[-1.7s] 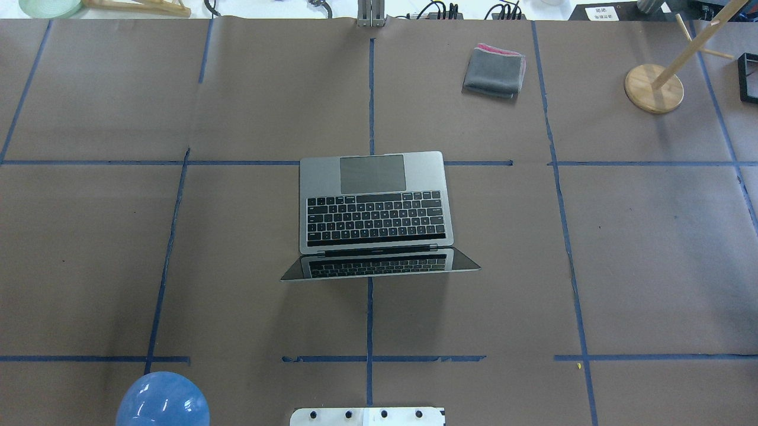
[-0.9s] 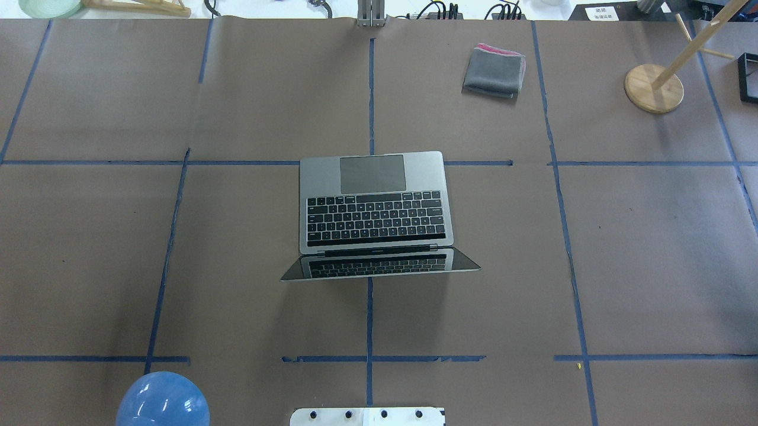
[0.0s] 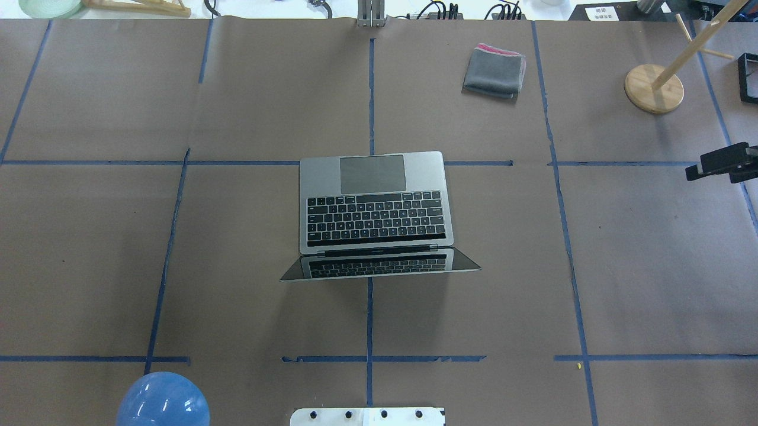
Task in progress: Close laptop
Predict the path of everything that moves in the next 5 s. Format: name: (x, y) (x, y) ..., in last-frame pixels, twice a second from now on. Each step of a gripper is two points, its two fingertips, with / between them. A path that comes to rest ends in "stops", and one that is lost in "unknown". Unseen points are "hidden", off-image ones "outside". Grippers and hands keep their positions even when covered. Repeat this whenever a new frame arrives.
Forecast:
robot's left gripper: outside (73, 185)/(100, 195) (167, 229)/(193, 231) (216, 272)/(239, 273) (247, 297)/(248, 297) (281, 299)/(281, 300) (293, 296)/(293, 296) (294, 296)/(294, 296) (295, 294)/(295, 294) (295, 285)/(296, 285) (291, 255)/(291, 255)
robot's right gripper: (689, 175)/(729, 177) (628, 212)/(660, 218) (580, 251)/(609, 254) (562, 298)/(583, 296) (537, 330)/(537, 330) (515, 337)/(515, 337) (503, 316)/(503, 316) (488, 308)/(488, 308) (477, 289)/(477, 289) (467, 264)/(467, 264) (465, 241)/(465, 241)

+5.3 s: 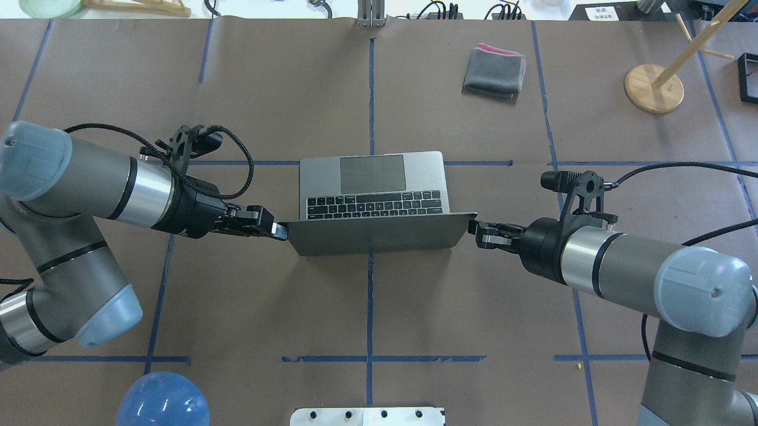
robot's left gripper: (286, 234)/(286, 234) (284, 211)/(284, 211) (293, 190)/(294, 190) (293, 168)/(293, 168) (298, 158)/(299, 158) (304, 161)/(305, 161) (292, 162)/(301, 159) (205, 137)/(242, 129) (68, 116)/(113, 123) outside outside
robot's right gripper: (469, 226)/(469, 226) (462, 202)/(462, 202) (456, 184)/(456, 184) (452, 167)/(452, 167) (445, 159)/(445, 159) (447, 162)/(447, 162) (460, 147)/(466, 149) (510, 122)/(549, 127) (627, 112)/(672, 107) outside outside

